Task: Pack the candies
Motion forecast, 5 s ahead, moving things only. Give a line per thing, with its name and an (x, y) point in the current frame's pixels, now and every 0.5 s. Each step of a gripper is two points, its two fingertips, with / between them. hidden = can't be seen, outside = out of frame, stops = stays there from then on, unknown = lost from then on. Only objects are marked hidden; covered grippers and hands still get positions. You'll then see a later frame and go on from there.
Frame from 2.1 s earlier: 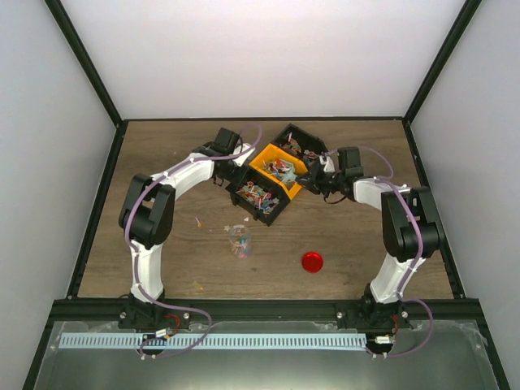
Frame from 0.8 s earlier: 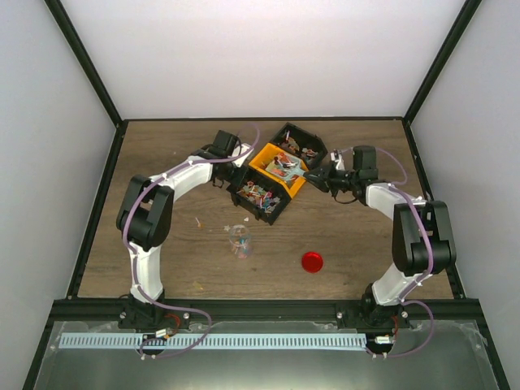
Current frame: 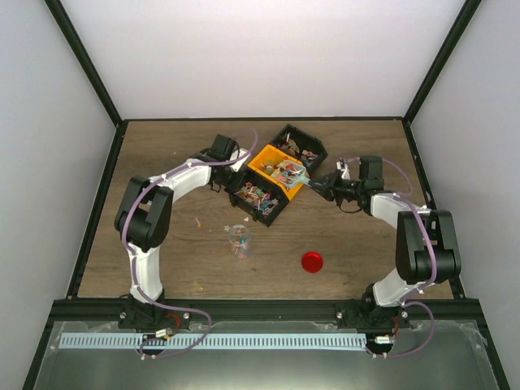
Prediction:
light blue slotted scoop: (301, 177) (304, 171) (306, 171) (304, 183) (302, 195) (300, 207) (300, 216) (297, 223) (289, 225) (280, 228) (283, 226)
batch of lollipops: (288, 172) (293, 165) (295, 165) (291, 176) (288, 188) (286, 199) (285, 208) (282, 216) (275, 220) (266, 224) (269, 222)
robot's left gripper: (236, 178)/(244, 183) (232, 176)/(243, 182) (229, 176)/(240, 181) (224, 174)/(237, 177) (223, 168)/(236, 169) (214, 176)/(234, 175) (215, 185)/(235, 184) stops
robot's right gripper: (310, 183)/(311, 184) (310, 182)/(310, 183) (318, 171)/(318, 173) (319, 179)/(319, 180) (318, 194)/(318, 196) (317, 218)/(317, 219) (317, 228)/(317, 229) (316, 234)/(316, 235) (308, 233)/(309, 235) (297, 236)/(298, 237) (300, 233)/(301, 234)

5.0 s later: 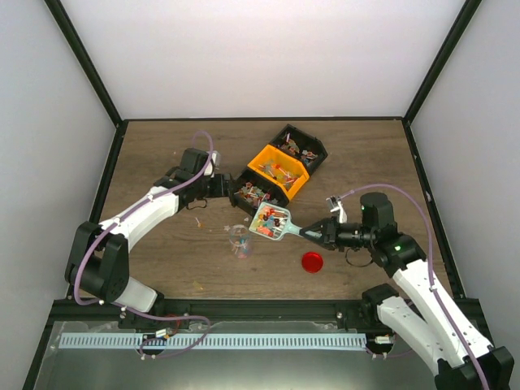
light blue slotted scoop: (284, 226) (280, 230) (279, 227) (277, 226) (274, 226) (272, 226) (273, 225) (274, 225) (272, 226) stops
batch of lollipops: (270, 222) (266, 226) (265, 224) (263, 223) (259, 224) (252, 226) (245, 235) (242, 240) (241, 242) stops
robot's left gripper: (216, 185)/(236, 184) (215, 188)/(235, 186) (215, 189)/(234, 188) (214, 192)/(234, 190) (213, 192)/(232, 190) (212, 192)/(231, 190) (211, 192)/(230, 191) (212, 192)/(231, 190) (212, 193)/(231, 191) (211, 197)/(230, 195) (211, 197)/(230, 195)
robot's right gripper: (300, 233)/(301, 234) (295, 236)/(297, 236) (293, 230)/(295, 231) (290, 231)/(291, 231) (288, 229)/(290, 229) (283, 231)/(285, 231) (284, 230)/(287, 230) (285, 230)/(288, 230) (281, 231)/(283, 230) stops

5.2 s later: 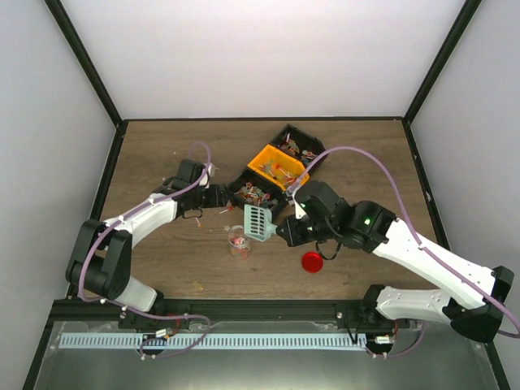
light blue slotted scoop: (267, 227) (282, 196) (283, 182) (277, 188) (280, 200) (281, 193) (282, 186) (281, 184) (277, 185) (269, 184) (271, 184)
joined black and orange bins: (278, 173) (278, 173) (278, 173) (278, 173) (278, 173) (277, 166) (277, 161) stops
batch of mixed colourful candies: (258, 197) (258, 197) (258, 197) (258, 197) (257, 197) (257, 189) (259, 185) (259, 184) (258, 183) stops
robot's left gripper: (211, 197)/(230, 195) (212, 194)/(230, 192) (220, 179)/(237, 179) (220, 179)/(235, 181) (224, 179)/(237, 181) (234, 176)/(237, 177) (238, 173)/(239, 174) stops
robot's right gripper: (277, 231)/(280, 230) (289, 206)/(291, 206) (290, 182)/(292, 183) (285, 193)/(287, 195) (287, 198)/(290, 200) (288, 189)/(291, 191) (284, 182)/(287, 183) (287, 176)/(289, 178) (285, 183)/(287, 184) (273, 185)/(275, 187) (275, 180)/(277, 182)

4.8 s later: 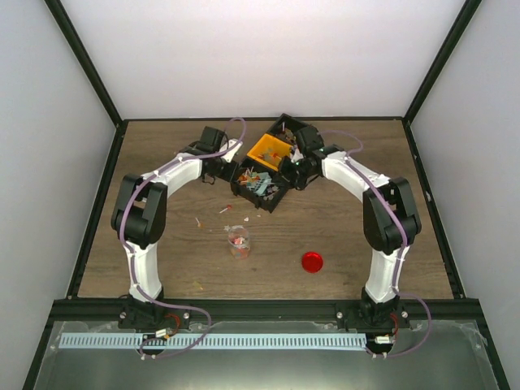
light blue slotted scoop: (267, 183) (279, 187) (276, 186) (265, 182) (266, 186) (267, 188) (270, 188) (273, 188) (271, 186) (277, 189) (285, 192)
batch of mixed colourful candies: (254, 180) (256, 181) (256, 180) (253, 178) (253, 178) (253, 178) (254, 178) (254, 178) (256, 179) (263, 183) (272, 187)
robot's right gripper: (273, 182)/(275, 183) (284, 184)/(287, 186) (282, 185)/(285, 186) (267, 185)/(269, 186) (268, 192)/(269, 193) (270, 194)/(271, 196) (275, 196)/(276, 197) (278, 195)/(279, 196) (281, 193)/(282, 194) (289, 195)/(289, 197) (299, 199)/(299, 200)

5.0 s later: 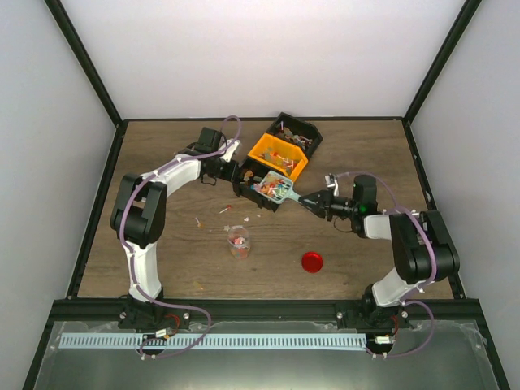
light blue slotted scoop: (286, 193) (290, 190) (296, 186) (296, 187) (292, 203) (287, 216) (283, 219) (279, 222) stops
batch of mixed colourful candies: (272, 187) (276, 184) (282, 180) (282, 180) (276, 196) (271, 210) (267, 214) (263, 218) (257, 225) stops
robot's right gripper: (299, 199)/(300, 201) (304, 197)/(304, 199) (309, 193)/(310, 194) (311, 195)/(311, 196) (312, 211)/(312, 212) (302, 227)/(303, 228) (295, 233)/(296, 233) (297, 229)/(297, 230) (286, 233)/(287, 234) (288, 228)/(290, 229) (290, 227)/(292, 227)

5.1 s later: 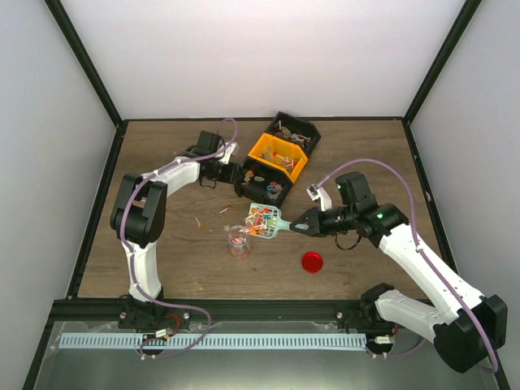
light blue slotted scoop: (276, 223) (276, 225) (273, 223) (272, 221) (272, 220) (270, 224) (268, 222) (268, 220) (265, 220) (259, 223) (256, 214)
batch of mixed colourful candies: (256, 223) (253, 228) (251, 230) (248, 231) (245, 234) (242, 237) (239, 240) stops
robot's right gripper: (290, 227)/(292, 227) (290, 229)/(291, 229) (288, 227)/(290, 227) (285, 228)/(287, 228) (286, 224)/(288, 224) (283, 227)/(285, 226) (281, 225)/(284, 224) (279, 222)/(282, 221) (278, 223)/(280, 222) (270, 225)/(272, 224) (272, 201)/(274, 200)

